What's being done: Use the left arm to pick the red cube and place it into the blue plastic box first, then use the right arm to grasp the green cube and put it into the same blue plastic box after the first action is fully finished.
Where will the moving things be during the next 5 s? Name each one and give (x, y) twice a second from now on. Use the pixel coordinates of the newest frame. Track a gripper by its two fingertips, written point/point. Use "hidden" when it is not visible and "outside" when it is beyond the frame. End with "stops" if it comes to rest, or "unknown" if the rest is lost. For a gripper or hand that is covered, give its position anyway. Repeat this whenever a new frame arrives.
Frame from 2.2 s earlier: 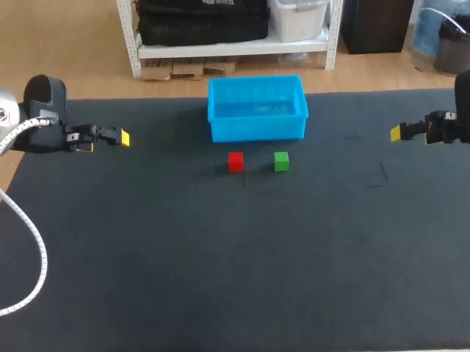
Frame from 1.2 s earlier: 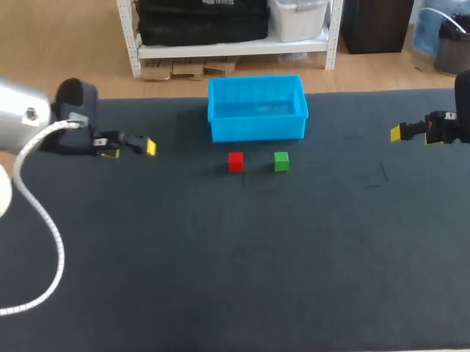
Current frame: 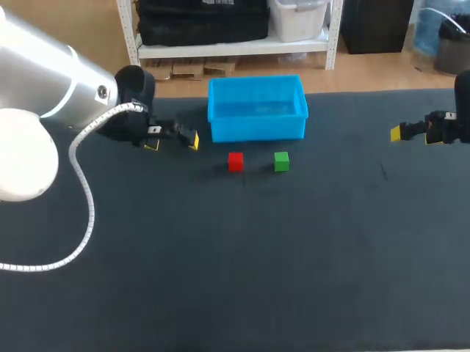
left gripper: (158, 147)/(198, 144) (180, 152)/(221, 147) (201, 143)/(245, 136) (204, 143)/(248, 138) (207, 143)/(252, 140) (210, 147)/(254, 145) (212, 157)/(254, 155) (214, 164)/(253, 161) (219, 164)/(247, 161) (224, 163)/(241, 162) (226, 154)/(243, 154)

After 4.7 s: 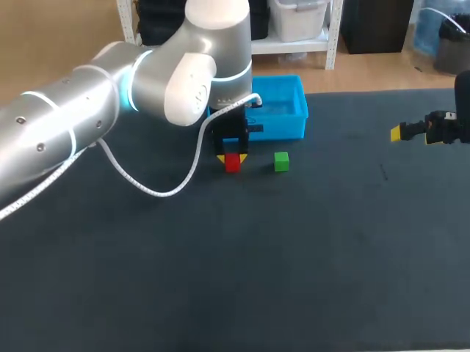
red cube: (232, 163) (235, 149) (233, 131) (233, 125) (236, 111) (235, 111) (240, 94) (239, 86) (238, 88) (237, 98) (232, 111)
left gripper: (224, 163)/(241, 162) (227, 149)/(244, 148) (225, 131)/(242, 131) (225, 125)/(243, 125) (227, 110)/(245, 110) (226, 111)/(245, 111) (232, 94)/(249, 93) (231, 85)/(248, 85) (230, 88)/(247, 88) (228, 92)/(247, 92) (225, 92)/(256, 92)

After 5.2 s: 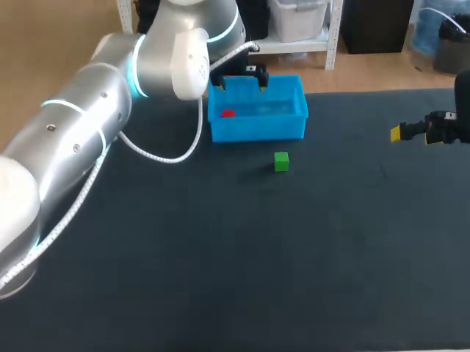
left gripper: (223, 91)/(262, 91) (215, 89)/(255, 92) (200, 112)/(240, 115) (185, 135)/(225, 138) (171, 152)/(210, 156) (159, 147)/(195, 150) (149, 145)/(184, 147) stops
right gripper: (391, 136)/(426, 139) (391, 136)/(426, 139) (391, 136)/(426, 139) (391, 136)/(426, 139) (391, 136)/(426, 139) (391, 136)/(426, 139) (391, 136)/(426, 139) (388, 136)/(424, 139) (371, 137)/(409, 139) (336, 138)/(378, 139) (330, 139)/(375, 137)

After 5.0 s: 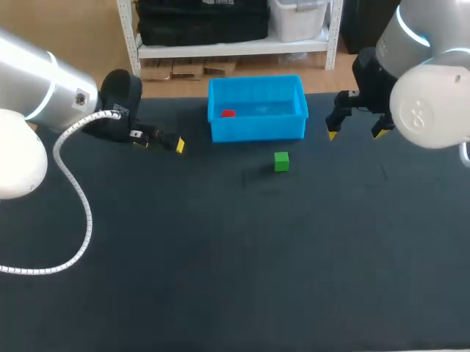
green cube: (281, 161) (281, 161) (281, 161) (281, 161) (281, 161) (281, 161) (281, 161) (281, 161) (284, 160) (287, 152) (289, 128)
right gripper: (330, 139)/(375, 137) (325, 138)/(371, 136) (307, 138)/(354, 136) (290, 142)/(335, 139) (278, 148)/(321, 144) (269, 154)/(309, 149) (269, 160)/(306, 156) (269, 166)/(302, 162) (276, 167)/(295, 164) (279, 158)/(295, 156) (281, 134)/(297, 131)

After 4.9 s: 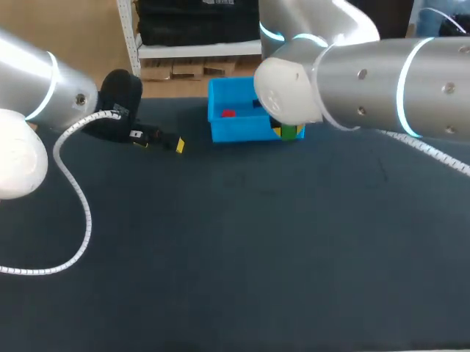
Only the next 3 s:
green cube: (289, 131) (290, 118) (292, 106) (293, 94) (287, 83) (283, 78) hidden
right gripper: (281, 136)/(297, 133) (282, 125)/(298, 122) (282, 113)/(300, 110) (283, 102)/(302, 98) (278, 91)/(296, 87) stops

